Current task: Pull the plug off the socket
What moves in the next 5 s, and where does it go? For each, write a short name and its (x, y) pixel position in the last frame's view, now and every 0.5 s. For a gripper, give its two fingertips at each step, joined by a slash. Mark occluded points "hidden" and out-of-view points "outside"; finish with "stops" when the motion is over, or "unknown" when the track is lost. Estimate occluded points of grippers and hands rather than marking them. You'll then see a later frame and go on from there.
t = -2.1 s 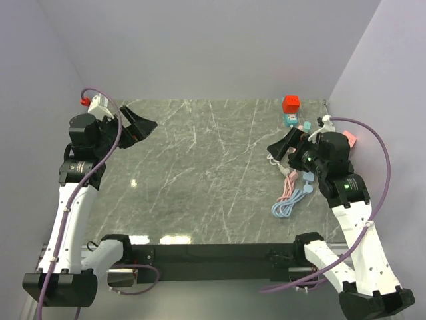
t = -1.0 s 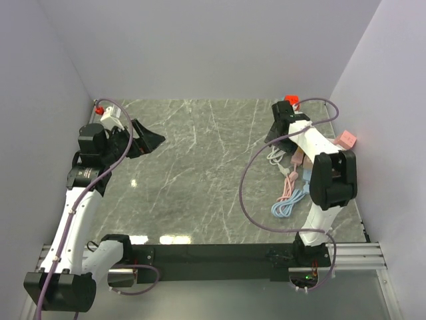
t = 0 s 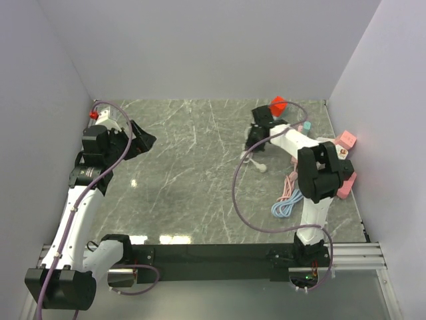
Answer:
teal power strip: hidden (202, 151) (180, 193) (180, 193) (180, 193) (181, 193) (182, 194) (190, 188) (195, 187) (214, 154) (254, 123)
red cube plug: (278, 106) (203, 142) (177, 187) (177, 187) (177, 188) (178, 189) (179, 189) (183, 181) (180, 177) (145, 172) (118, 172)
robot's left gripper: (135, 145)/(154, 137) (132, 150)/(151, 141) (142, 162)/(160, 154) (151, 164)/(171, 160) (170, 175)/(190, 182) (174, 181)/(190, 188) (174, 188)/(187, 194) (175, 180)/(188, 186) (172, 175)/(186, 181) (137, 172)/(153, 169) (111, 177)/(123, 168)
robot's right gripper: (246, 150)/(247, 151) (207, 210)/(208, 209) (225, 244)/(227, 244) (203, 219)/(226, 214) (211, 197)/(233, 197) (205, 197)/(224, 197) (202, 194)/(218, 193) (195, 192)/(208, 190) (199, 192)/(203, 192) (214, 171)/(219, 173) (243, 114)/(246, 119)

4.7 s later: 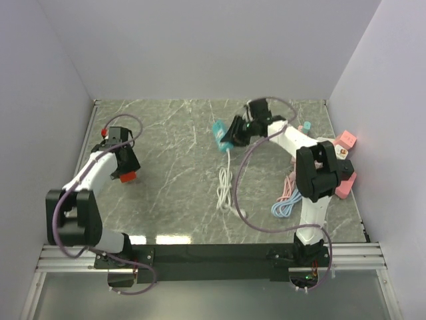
teal power strip: (222, 136) (275, 114) (289, 109) (299, 105) stops
red cube plug: (126, 174) (112, 172) (108, 170) (105, 169) (91, 175) (86, 175) stops
pink power strip: (300, 145) (300, 145) (300, 145) (300, 145) (300, 145) (300, 145) (299, 145) (297, 144) (276, 139) (226, 171) (214, 185)
small teal plug: (306, 127) hidden hidden (306, 127) (306, 127) hidden hidden (307, 125) (294, 125) (233, 153) hidden
robot's left gripper: (120, 176)/(134, 170) (106, 176)/(117, 166) (104, 176)/(114, 165) (100, 183)/(114, 166) (102, 170)/(119, 153) (121, 163)/(140, 151) (128, 162)/(147, 151) (127, 165)/(146, 154) (125, 170)/(145, 159) (126, 171)/(146, 159) (141, 171)/(160, 161)
robot's right gripper: (222, 142)/(227, 145) (266, 112)/(268, 118) (289, 104)/(288, 111) (294, 100)/(293, 112) (288, 90)/(288, 104) (298, 117)/(309, 128) (289, 173)/(303, 180) (285, 174)/(293, 179) (247, 149)/(254, 154) (201, 211)/(209, 209) (214, 230)/(233, 224)

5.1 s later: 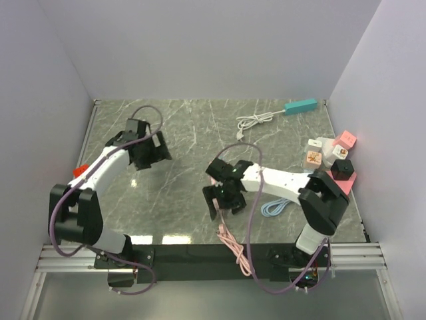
pink power strip: (216, 185) (216, 185) (216, 185) (215, 186) (216, 187) (216, 187) (215, 183) (219, 183) (221, 181) (220, 178) (219, 177)
small teal plug: hidden (216, 164) (217, 165) (216, 166) hidden hidden hidden hidden (120, 173) (123, 172) hidden
small yellow plug: hidden (219, 186) (219, 186) (217, 187) (213, 187) (212, 187) (211, 184) (214, 185) (216, 183) (215, 180) (213, 179)
robot's left gripper: (151, 166)/(171, 157) (191, 143)/(211, 139) (209, 159)/(225, 159) (213, 168)/(220, 168) (215, 168)/(221, 168) (216, 165)/(222, 164) (203, 161)/(208, 160) (165, 151)/(171, 149) (115, 176)/(121, 172) (126, 169)/(146, 159) (191, 166)/(208, 164)
robot's right gripper: (213, 218)/(232, 213) (232, 178)/(252, 182) (242, 182)/(260, 190) (229, 179)/(243, 186) (220, 176)/(231, 182) (214, 177)/(220, 179) (206, 173)/(209, 175) (216, 178)/(221, 180) (218, 176)/(223, 178) (218, 174)/(222, 176) (216, 171)/(221, 174)

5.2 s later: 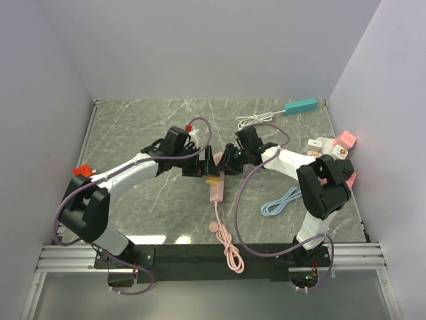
pink power strip: (218, 177) (215, 176) (211, 173) (222, 167) (263, 110) (285, 103) (283, 108) (282, 111) stops
small teal plug: hidden hidden hidden (122, 171) (122, 171) hidden hidden (114, 167) stops
small yellow plug: (212, 179) (210, 179) (197, 173) (153, 157) (138, 171) (131, 171) (128, 167) stops
light blue power strip: (311, 163) (311, 163) (311, 163) (311, 163) (311, 163) (311, 163) (311, 163) (311, 163) (311, 163) (311, 163) (295, 163)
beige patterned cube plug: (312, 160) (312, 160) (312, 160) hidden (312, 160) (312, 160) (312, 160) (312, 160) (312, 160) (311, 161) (295, 160)
robot's left gripper: (202, 175)/(219, 175) (212, 180)/(216, 180) (201, 174)/(206, 174) (155, 156)/(161, 154) (138, 169)/(144, 166) (124, 174)/(129, 170) (117, 175)/(135, 163) (118, 159)/(135, 145) (131, 153)/(150, 141) (143, 157)/(161, 147) (143, 163)/(161, 152)
robot's right gripper: (214, 171)/(219, 173) (212, 170)/(217, 172) (207, 167)/(212, 169) (220, 163)/(225, 166) (274, 96)/(274, 101) (289, 101)/(288, 107) (289, 98)/(287, 111) (292, 100)/(293, 116) (304, 128)/(317, 143) (305, 160)/(323, 170) (297, 159)/(312, 166)

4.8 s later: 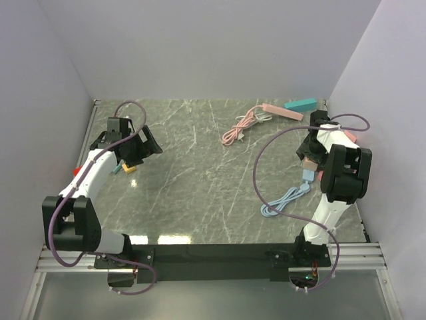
light blue power strip: (310, 163) (272, 163) (238, 176) (207, 187) (207, 187) (207, 187) (207, 187) (212, 186) (220, 175) (224, 163) (226, 161)
white cube plug: hidden hidden hidden (196, 173) (196, 173) (196, 173) (197, 172) (205, 169) (208, 161) (209, 152) (209, 150)
beige patterned cube plug: (310, 161) (272, 160) (238, 174) (208, 186) (208, 185) (208, 185) (208, 185) (211, 184) (215, 177) (216, 169) (217, 168)
robot's left gripper: (143, 161)/(161, 150) (142, 163)/(161, 153) (147, 166)/(165, 155) (168, 165)/(186, 155) (188, 168)/(207, 158) (188, 176)/(208, 166) (192, 178)/(206, 172) (198, 174)/(212, 171) (203, 163)/(215, 161) (207, 157)/(217, 154) (208, 157)/(218, 154)
robot's right gripper: (303, 160)/(318, 169) (262, 162)/(279, 165) (207, 183)/(224, 183) (198, 186)/(218, 187) (216, 170)/(237, 170) (228, 175)/(248, 178) (224, 175)/(244, 177) (219, 173)/(237, 176) (218, 173)/(233, 177) (219, 171)/(234, 173) (218, 172)/(235, 167)

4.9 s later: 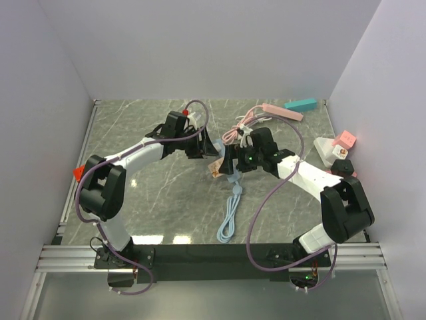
light blue power strip: (226, 161) (223, 160) (216, 157) (211, 155) (217, 161) (224, 168) (225, 168) (225, 167) (222, 169) (226, 170) (228, 172)
white cube plug: (210, 151) (207, 150) (202, 147) (198, 145) (203, 151) (209, 156) (209, 156) (210, 155) (206, 155) (193, 148) (155, 148)
beige patterned cube plug: (218, 168) (215, 167) (209, 164) (206, 161) (212, 167) (217, 173) (218, 174) (217, 174) (214, 172) (218, 172) (219, 173)
robot's left gripper: (208, 156)/(218, 154) (207, 156)/(217, 153) (203, 153)/(213, 150) (196, 150)/(208, 147) (201, 153)/(213, 151) (208, 163)/(218, 160) (208, 162)/(217, 159) (208, 161)/(218, 157) (203, 160)/(213, 157) (198, 154)/(208, 150) (130, 150)/(140, 142)
robot's right gripper: (219, 171)/(235, 168) (215, 171)/(231, 165) (211, 169)/(226, 164) (206, 165)/(220, 165) (213, 167)/(223, 166) (215, 154)/(224, 152) (224, 159)/(235, 157) (218, 162)/(227, 160) (216, 162)/(220, 162) (223, 163)/(228, 164) (225, 164)/(229, 166)

